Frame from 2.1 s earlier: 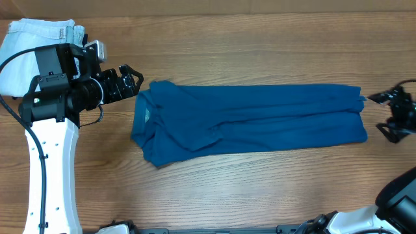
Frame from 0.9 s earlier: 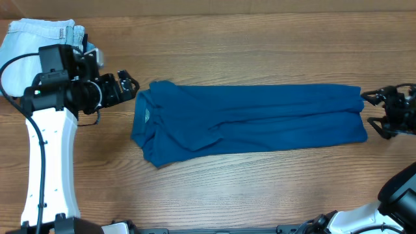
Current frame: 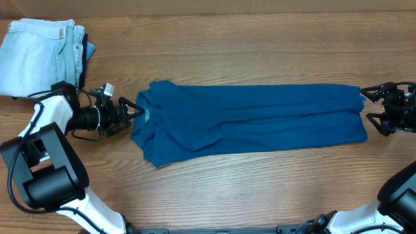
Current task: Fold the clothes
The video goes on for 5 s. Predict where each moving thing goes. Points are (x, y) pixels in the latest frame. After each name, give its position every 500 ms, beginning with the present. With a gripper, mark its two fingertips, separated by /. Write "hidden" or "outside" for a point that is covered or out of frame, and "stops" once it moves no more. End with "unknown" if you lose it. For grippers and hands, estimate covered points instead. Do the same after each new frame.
blue t-shirt: (242, 120) (242, 120) (242, 120) (243, 120) (244, 120) (247, 120) (247, 119) (241, 118) (225, 113) (225, 107) (243, 109)
robot's left gripper: (131, 124)/(144, 111) (127, 131)/(140, 117) (129, 125)/(144, 112) (140, 125)/(155, 113) (148, 124)/(161, 114) (167, 126)/(179, 120) (169, 125)/(172, 124) (158, 113)/(159, 113) (143, 100)/(144, 100) (157, 79)/(158, 78) (191, 86)/(192, 86)

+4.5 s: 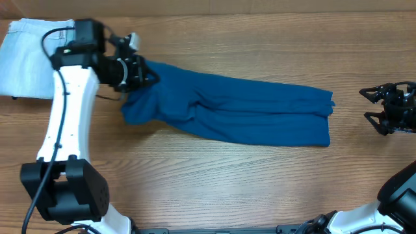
blue t-shirt: (225, 107) (243, 109) (261, 112) stops
robot's left gripper: (157, 79)/(158, 78) (191, 86)/(192, 86) (224, 90)/(226, 90) (237, 106)/(241, 106) (245, 99)/(256, 101) (250, 102)/(270, 107) (268, 99)/(289, 106) (247, 113)/(268, 123) (251, 128)/(270, 142) (258, 133)/(273, 152) (252, 129)/(263, 142)

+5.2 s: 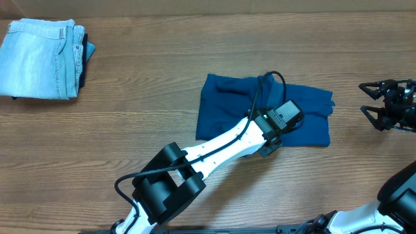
robot's left gripper: (260, 136)/(261, 137) (289, 116)/(289, 116) (274, 122)/(286, 133) (219, 73)/(240, 77) (208, 77)/(229, 78) (205, 77)/(228, 78) (203, 77)/(227, 78) (202, 76)/(226, 78) (196, 79)/(220, 82) (188, 67)/(213, 69) (187, 67)/(213, 70)
robot's right gripper: (359, 86)/(361, 107) (359, 86)/(361, 107) (359, 86)/(361, 107) (327, 79)/(335, 93) (268, 66)/(288, 66) (268, 80)/(280, 80) (280, 83)/(280, 83) (290, 75)/(303, 80) (292, 92)/(306, 102) (284, 127)/(299, 141) (271, 139)/(278, 145)

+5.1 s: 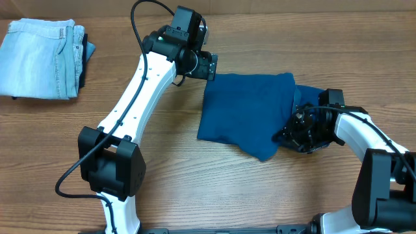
robot's right gripper: (273, 140)/(276, 142) (284, 133)/(285, 133) (280, 135)/(296, 144) (273, 144)/(287, 154) (269, 137)/(283, 150) (274, 138)/(277, 140) (276, 124)/(276, 124) (270, 130)/(281, 135) (266, 142)/(278, 153) (249, 137)/(264, 150) (256, 130)/(268, 141)

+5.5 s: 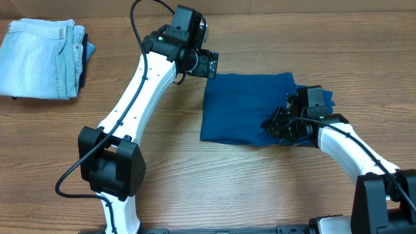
robot's left gripper: (186, 64)/(214, 67) (186, 64)/(214, 67) (186, 64)/(214, 67) (188, 57)/(216, 60) (155, 19)/(200, 28) (169, 48)/(206, 51) (183, 72)/(211, 67) (200, 75)/(230, 76) (195, 76)/(224, 74) (194, 89)/(219, 80) (206, 104)/(226, 92)
robot's right gripper: (263, 126)/(263, 126) (266, 120)/(266, 120) (273, 148)/(283, 153) (267, 116)/(271, 117) (277, 144)/(281, 146) (276, 114)/(298, 122) (275, 113)/(301, 121) (275, 113)/(301, 122) (284, 111)/(309, 125) stops

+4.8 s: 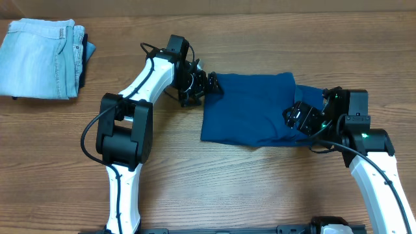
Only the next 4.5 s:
blue t-shirt: (265, 110) (265, 110) (265, 110) (265, 110) (265, 110) (265, 110) (265, 110) (254, 106) (248, 104) (250, 107)
robot's left gripper: (201, 103)/(223, 92) (212, 107)/(228, 97) (204, 97)/(208, 94) (195, 91)/(208, 86) (192, 98)/(211, 92) (200, 101)/(217, 96) (210, 109)/(222, 106) (213, 102)/(213, 102) (207, 77)/(208, 76) (249, 93)/(250, 94)
robot's right gripper: (284, 113)/(308, 128) (284, 112)/(308, 127) (284, 113)/(308, 127) (283, 113)/(308, 127) (283, 115)/(307, 129) (283, 115)/(307, 130) (283, 115)/(307, 130) (285, 113)/(310, 125) (294, 101)/(322, 113) (304, 93)/(334, 106)

